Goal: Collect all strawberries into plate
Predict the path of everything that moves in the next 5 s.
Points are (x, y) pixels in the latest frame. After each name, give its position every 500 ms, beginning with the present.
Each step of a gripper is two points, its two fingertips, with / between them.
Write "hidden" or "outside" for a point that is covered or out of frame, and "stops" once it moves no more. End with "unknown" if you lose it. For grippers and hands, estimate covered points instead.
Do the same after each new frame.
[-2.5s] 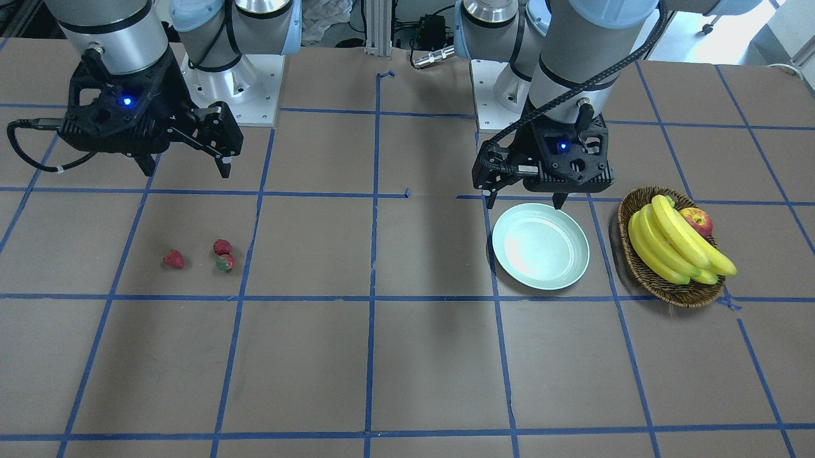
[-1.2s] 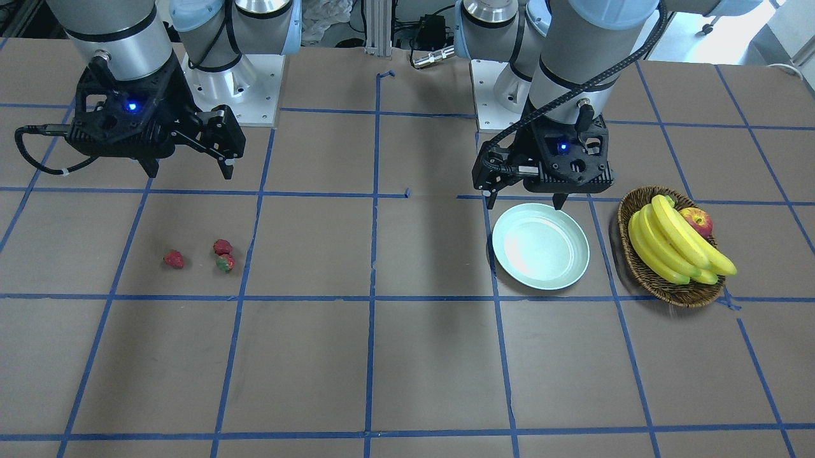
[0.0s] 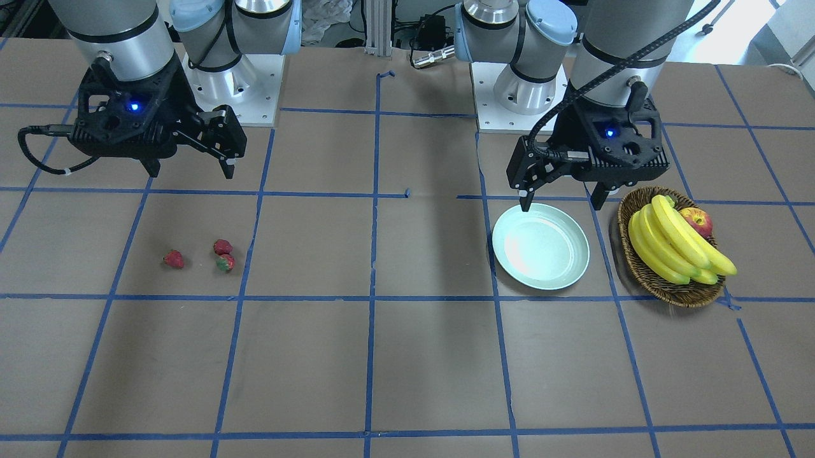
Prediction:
robot's left gripper: (588, 205)/(524, 207) (584, 214)/(522, 218) (562, 215)/(503, 220) (559, 198)/(499, 194) (569, 187)/(508, 182) (566, 187)/(506, 182) stops
robot's right gripper: (228, 174)/(160, 173) (229, 175)/(160, 173) (229, 175)/(161, 174) (229, 175)/(161, 174) (229, 198)/(163, 197) (224, 248)/(168, 251) (194, 244)/(146, 248) (193, 250)/(146, 253) (194, 256)/(153, 259) (179, 263)/(162, 264) (218, 274)/(200, 274)

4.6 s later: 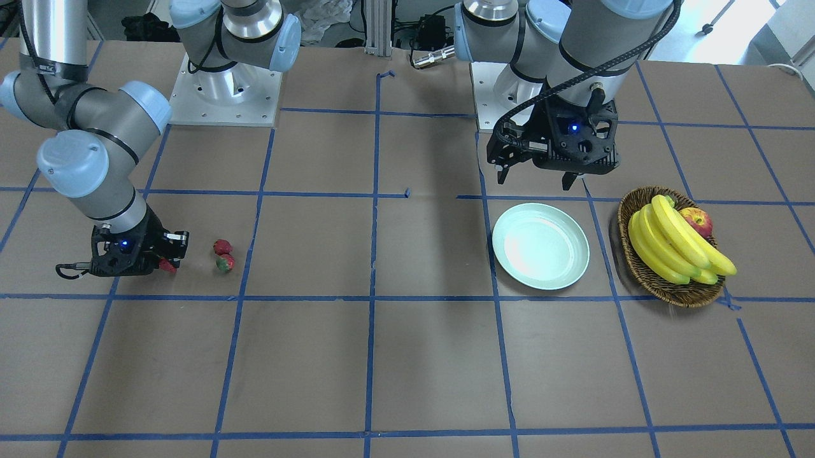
red strawberry: (166, 265) hidden hidden hidden hidden (381, 274) stops
robot's right gripper: (178, 264)/(161, 265) (231, 273)/(213, 273) (342, 257)/(325, 255) (388, 259)/(372, 257) (390, 260)/(375, 258) (397, 260)/(359, 255) (331, 285)/(285, 277) (258, 271)/(210, 270) (250, 260)/(207, 262) (247, 261)/(208, 263) (236, 269)/(219, 268)

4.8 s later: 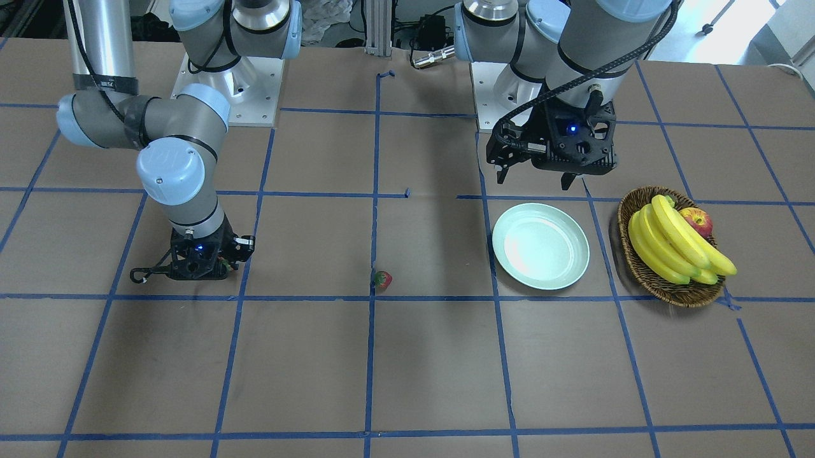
red strawberry with green top: (225, 263) (255, 274) hidden hidden hidden (427, 266) stops
red strawberry: hidden hidden hidden hidden (227, 253) (227, 253) (227, 253) (227, 253) (227, 253) (236, 254) (293, 256)
robot's right gripper: (236, 266)/(219, 266) (260, 279)/(244, 278) (366, 258)/(350, 256) (419, 259)/(404, 256) (431, 263)/(416, 260) (439, 260)/(399, 254) (353, 249)/(307, 242) (266, 243)/(219, 244) (242, 245)/(201, 247) (241, 253)/(208, 255) (250, 262)/(234, 263)

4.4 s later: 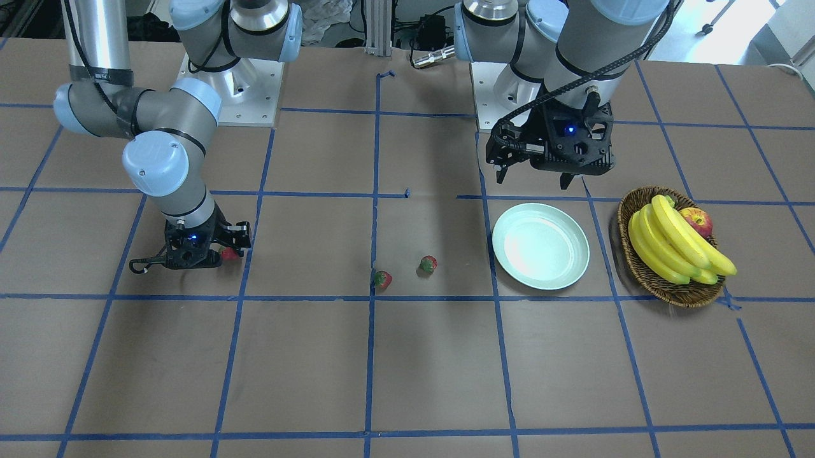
red strawberry: (227, 253) (284, 255) (342, 258) (400, 258) (452, 254) (463, 251) (473, 248) (480, 246) stops
robot's left gripper: (558, 185)/(501, 180) (558, 184)/(501, 180) (558, 184)/(501, 180) (558, 184)/(501, 180) (558, 184)/(501, 180) (558, 184)/(501, 180) (558, 184)/(501, 179) (559, 184)/(501, 180) (550, 190)/(494, 188) (501, 205)/(447, 204) (437, 242)/(389, 246)
robot's right gripper: (243, 252)/(207, 254) (242, 260)/(226, 261) (314, 262)/(297, 261) (412, 262)/(396, 260) (462, 257)/(447, 255) (470, 251)/(453, 249) (474, 239)/(432, 236) (396, 233)/(350, 231) (275, 228)/(222, 228) (234, 172)/(171, 173) (218, 156)/(151, 156)

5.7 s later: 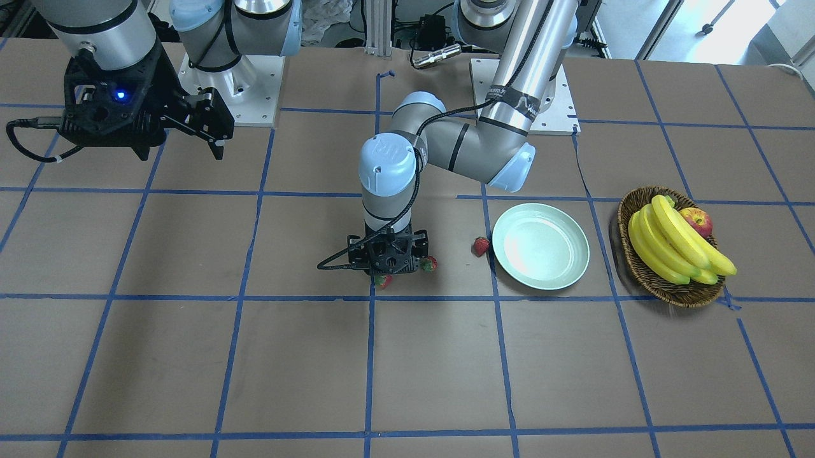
red strawberry: (381, 280) hidden hidden hidden hidden hidden (546, 242) (546, 242) (546, 242) (546, 242) hidden
robot's left gripper: (411, 263)/(369, 267) (403, 277)/(365, 280) (391, 280)/(375, 282) (423, 276)/(406, 277) (520, 263)/(503, 263) (552, 247)/(532, 246) (542, 247)/(498, 243) (472, 250)/(429, 248) (443, 263)/(408, 262) (437, 271)/(421, 271) (499, 260)/(483, 259)

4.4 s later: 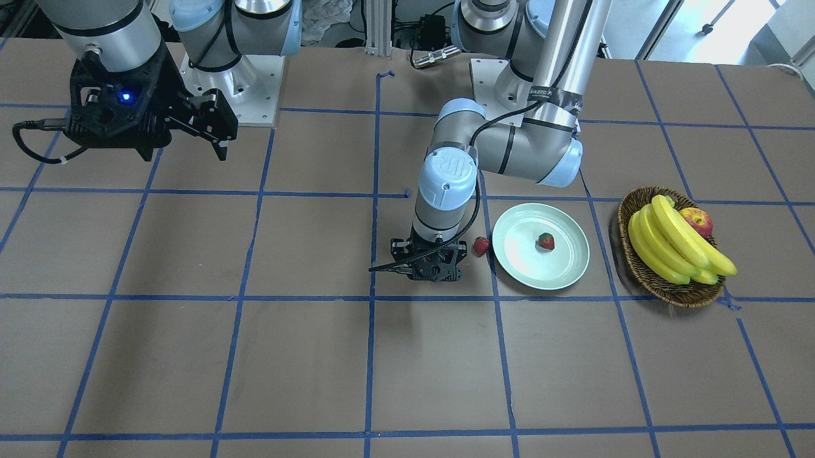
red strawberry: (480, 246) (480, 246) (480, 246) (480, 246) (480, 246) (480, 246) (480, 246) (480, 246) (488, 246) (503, 244) (517, 242)
robot's left gripper: (435, 271)/(418, 271) (487, 262)/(471, 261) (540, 245)/(524, 242) (554, 248)/(515, 244) (515, 239)/(474, 249) (501, 226)/(472, 253) (491, 230)/(474, 264) (487, 229)/(471, 262) (483, 239)/(477, 251) (490, 244)/(483, 256) (515, 235)/(507, 248)

